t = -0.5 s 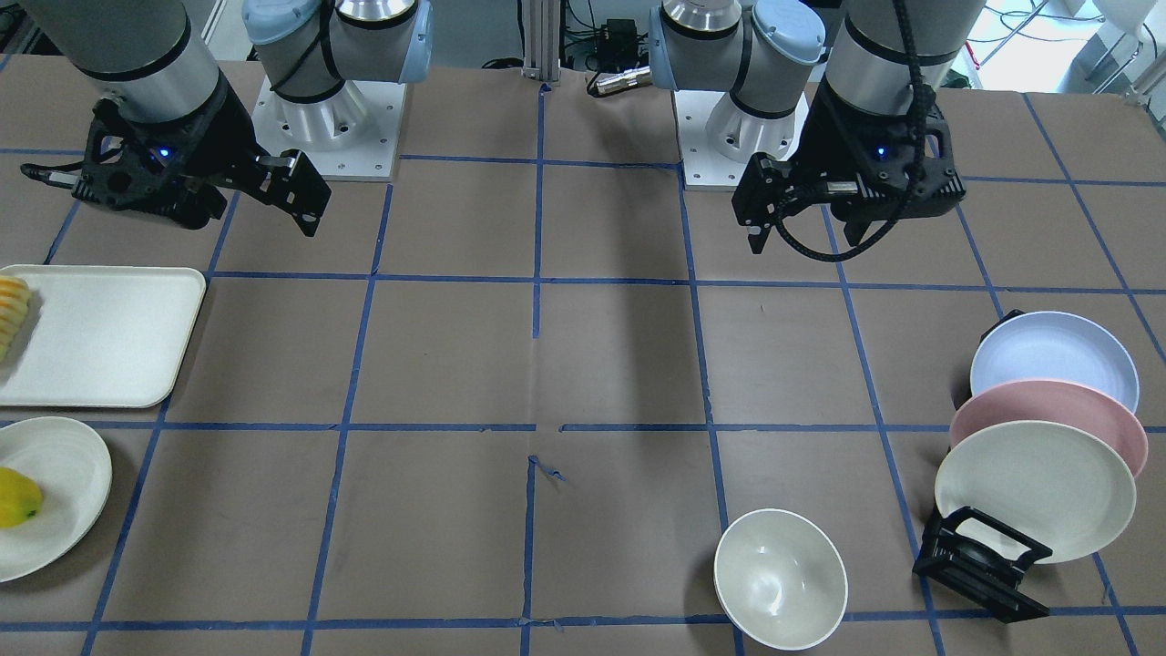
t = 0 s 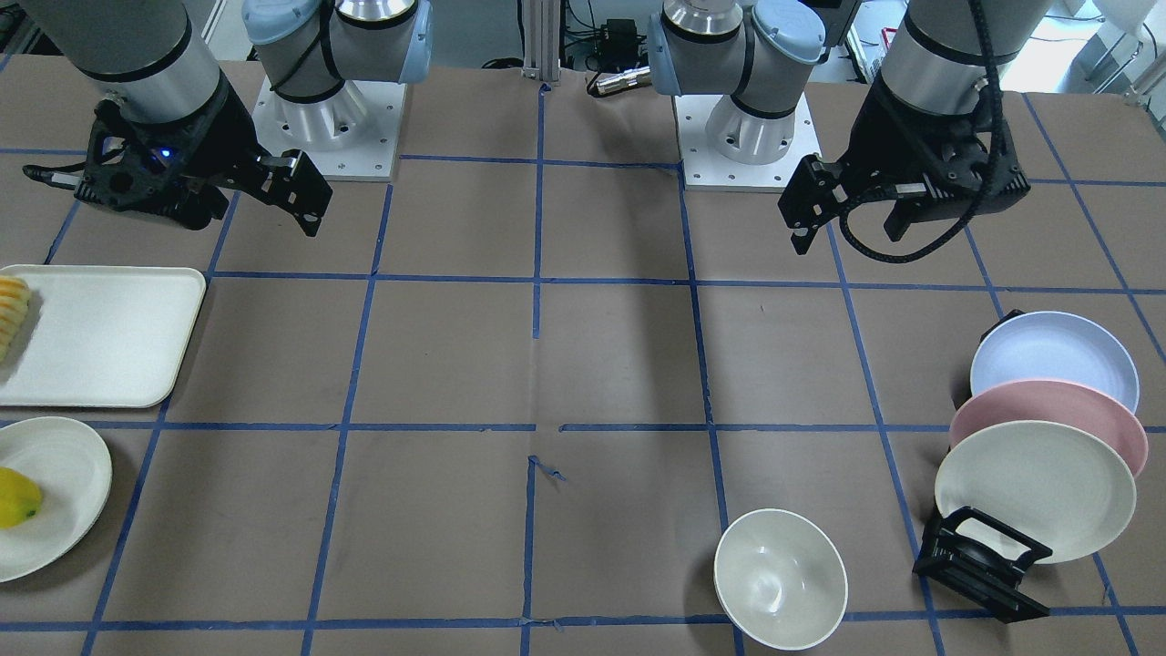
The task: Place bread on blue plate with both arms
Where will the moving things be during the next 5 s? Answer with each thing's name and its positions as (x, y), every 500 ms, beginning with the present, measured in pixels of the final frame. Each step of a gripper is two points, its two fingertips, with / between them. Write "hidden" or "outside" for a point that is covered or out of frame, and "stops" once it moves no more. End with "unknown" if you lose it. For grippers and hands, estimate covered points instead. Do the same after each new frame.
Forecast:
striped yellow bread: (5, 317) (5, 317) (5, 317) (5, 317) (5, 317) (5, 317) (5, 317) (3, 302) (4, 287) (46, 282) (88, 277)
blue plate: (1053, 370) (1053, 370) (1053, 370) (1053, 370) (1053, 370) (1053, 370) (1053, 370) (1051, 371) (1051, 368) (1068, 322) (1086, 275)
robot's left gripper: (888, 236)/(803, 248) (1060, 210)/(987, 248) (1137, 236)/(1090, 284) (1143, 289)/(1105, 335) (1134, 308)/(1095, 349) (1123, 322)/(1089, 355) (1112, 331)/(1093, 350) (1111, 340)/(1099, 351) (1100, 351)/(1099, 352) (1117, 339)/(1117, 339) (1155, 278)/(1155, 278)
robot's right gripper: (313, 229)/(229, 213) (303, 234)/(219, 217) (176, 256)/(96, 241) (61, 289)/outside (1, 315)/outside (3, 334)/outside (9, 339)/outside outside outside outside (45, 287)/(36, 285)

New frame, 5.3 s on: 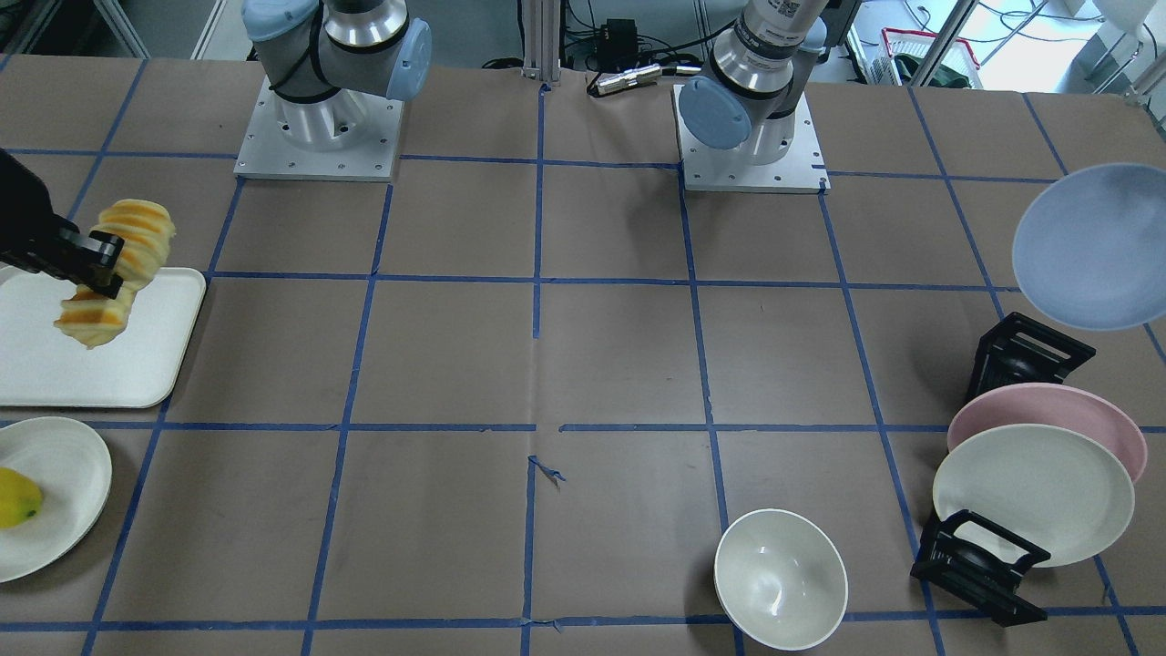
striped yellow bread: (115, 273) (188, 281) (262, 289) (334, 303) (402, 331) (457, 355) (504, 378) (517, 387) stops
blue plate: (1097, 246) (907, 285) (717, 325) (572, 359) (544, 378) (533, 388) stops
robot's left gripper: outside (1049, 190)/(1049, 190) (766, 297)/(766, 297) (632, 350)/(632, 350) (602, 380)/(602, 380) (619, 395)/(589, 393) (686, 379)/(620, 378) (763, 313)/(684, 311) (824, 233)/(738, 230) (848, 216)/(758, 216) (844, 243)/(756, 242)
robot's right gripper: (114, 288)/(105, 287) (208, 291)/(199, 289) (265, 296)/(256, 294) (343, 320)/(335, 319) (422, 354)/(414, 353) (475, 382)/(467, 382) (511, 395)/(504, 395) (526, 392)/(519, 391) (544, 390)/(509, 387) (555, 390)/(489, 383) (445, 357)/(368, 345)

